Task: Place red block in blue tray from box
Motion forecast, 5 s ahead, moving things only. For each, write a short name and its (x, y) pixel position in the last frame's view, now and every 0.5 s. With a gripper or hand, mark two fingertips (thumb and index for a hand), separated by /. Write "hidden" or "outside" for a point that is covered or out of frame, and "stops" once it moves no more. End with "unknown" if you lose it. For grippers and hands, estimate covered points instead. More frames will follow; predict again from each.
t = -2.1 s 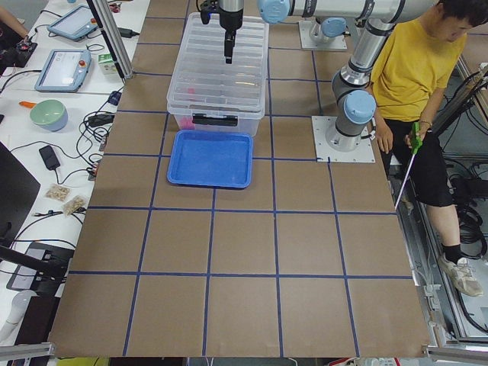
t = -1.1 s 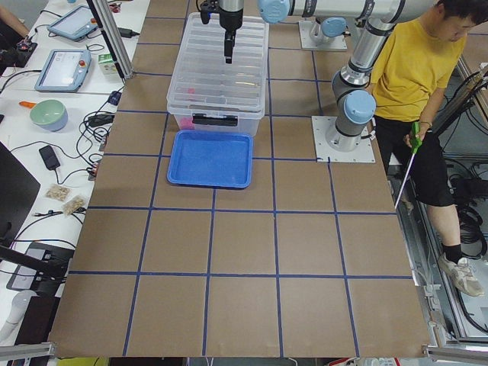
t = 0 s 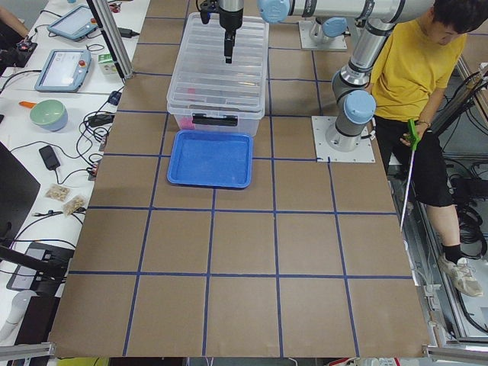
clear plastic box lid: (222, 60) (222, 60) (222, 60) (222, 58) (222, 53) (223, 48) (223, 44) (224, 40) (224, 37) stops
green-handled reacher stick: (410, 169) (405, 157) (399, 149) (394, 144) (394, 143) (395, 144) (397, 145) (397, 142) (398, 138) (400, 135) (401, 131)
hand in image on the right: (405, 135)/(403, 143) (402, 128)/(400, 136) (398, 126)/(397, 135) (394, 128)/(395, 137) (394, 128)/(396, 137) (395, 129)/(395, 137) (395, 130)/(395, 138) (397, 125)/(396, 133) (398, 121)/(398, 128) (400, 117)/(401, 124) (401, 113)/(402, 121)
robot's right gripper: (223, 20)/(225, 11) (223, 21)/(225, 12) (222, 20)/(224, 11) (223, 21)/(225, 11) (223, 19)/(225, 8) (222, 15)/(225, 4) (222, 9)/outside (223, 5)/outside (223, 2)/outside stops

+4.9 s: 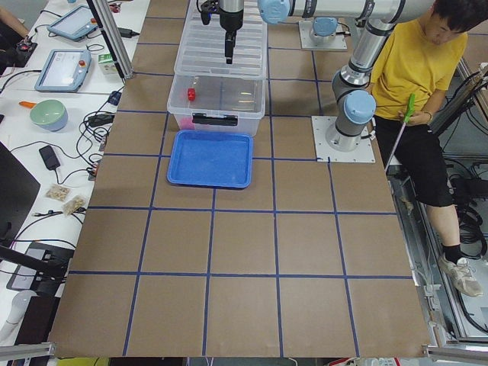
robot's left gripper: (229, 65)/(232, 49) (230, 65)/(232, 50) (231, 68)/(234, 53) (232, 82)/(236, 66) (230, 102)/(233, 87) (232, 113)/(233, 98) (232, 115)/(233, 100) (230, 117)/(232, 103) (231, 121)/(233, 106) (234, 125)/(235, 110) (234, 124)/(235, 114)
robot's right gripper: (223, 1)/outside (224, 0)/outside outside outside outside stops

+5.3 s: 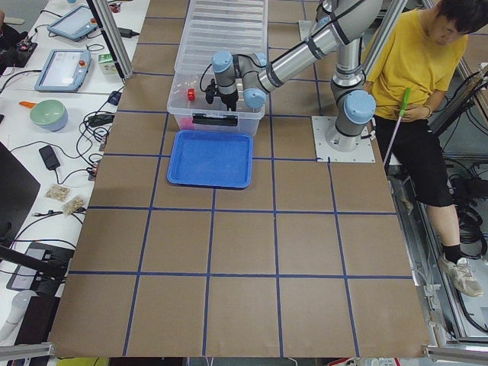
clear plastic box lid: (224, 34) (224, 34) (224, 34) (224, 34) (224, 34) (224, 35) (224, 35) (224, 38) (223, 44) (223, 49) (222, 55)
red block: hidden (220, 101) (215, 114) (210, 129) (207, 141) (208, 149) (209, 157) stops
green-handled reacher stick: (398, 125) (399, 123) (395, 125) (390, 128) (388, 130) (390, 132) stops
hand in image on the right: (400, 109)/(397, 116) (400, 108)/(397, 115) (397, 114)/(394, 121) (394, 120)/(391, 128) (393, 122)/(390, 132) (395, 119)/(392, 130) (397, 116)/(394, 129) stops
robot's left gripper: (234, 121)/(235, 116) (227, 108)/(227, 103) (224, 91)/(225, 86) (218, 123)/(220, 116) (211, 150)/(212, 143) (212, 161)/(214, 154) (212, 164)/(214, 154) (211, 156)/(216, 139) (213, 122)/(219, 104) (219, 81)/(226, 66) (230, 65)/(233, 50)
robot's right gripper: outside outside outside outside outside outside outside (229, 0)/outside (228, 5)/outside (229, 9)/(227, 1) (230, 13)/(227, 4)

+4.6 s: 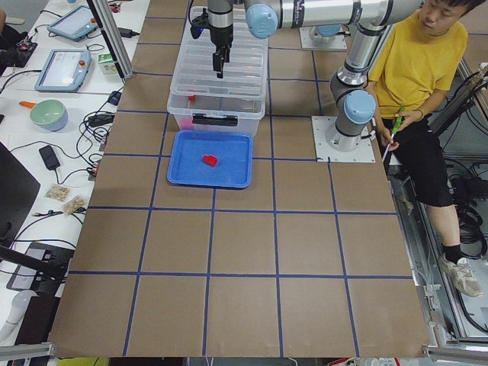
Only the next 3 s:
clear plastic box lid: (223, 50) (222, 55) (222, 59) stops
green-handled reacher stick: (394, 132) (393, 132) (393, 133) (393, 133) (395, 137) (399, 142) (402, 142)
hand in image on the left: (392, 141)/(391, 149) (391, 142)/(390, 149) (391, 143)/(390, 150) (391, 143)/(390, 150) (393, 144)/(391, 151) (396, 146)/(392, 153) (387, 151)/(387, 160)
hand in image on the right: (398, 114)/(396, 129) (397, 114)/(395, 129) (396, 115)/(395, 130) (396, 115)/(395, 130) (401, 119)/(399, 133) (407, 124)/(405, 137) (413, 124)/(413, 136)
robot's left gripper: (221, 77)/(227, 63) (230, 64)/(233, 49) (229, 62)/(232, 47) (227, 60)/(230, 46) stops
robot's right gripper: (229, 10)/(227, 1) (230, 13)/(228, 5) (231, 16)/(228, 7) (228, 12)/(225, 2) outside outside outside

